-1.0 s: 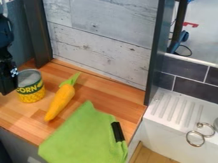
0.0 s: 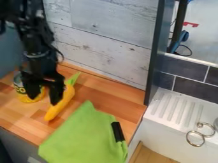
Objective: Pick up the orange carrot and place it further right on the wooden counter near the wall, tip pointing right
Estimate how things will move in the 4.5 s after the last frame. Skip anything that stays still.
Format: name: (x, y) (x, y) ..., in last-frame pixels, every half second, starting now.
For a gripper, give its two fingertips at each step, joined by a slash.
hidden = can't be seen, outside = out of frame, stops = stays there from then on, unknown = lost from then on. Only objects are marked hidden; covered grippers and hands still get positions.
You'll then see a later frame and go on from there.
orange plush carrot: (62, 98) (63, 97) (63, 96) (72, 78) (89, 67) (80, 71) (80, 79) (86, 82) (85, 85) (85, 85)
black robot gripper: (33, 98)/(54, 104) (39, 102)/(57, 107) (45, 106)/(60, 111) (61, 93)/(74, 96) (93, 84)/(106, 79) (94, 88)/(103, 80) (98, 93)/(104, 83) (103, 96)/(109, 85) (98, 97)/(106, 84) (75, 78)/(91, 68)

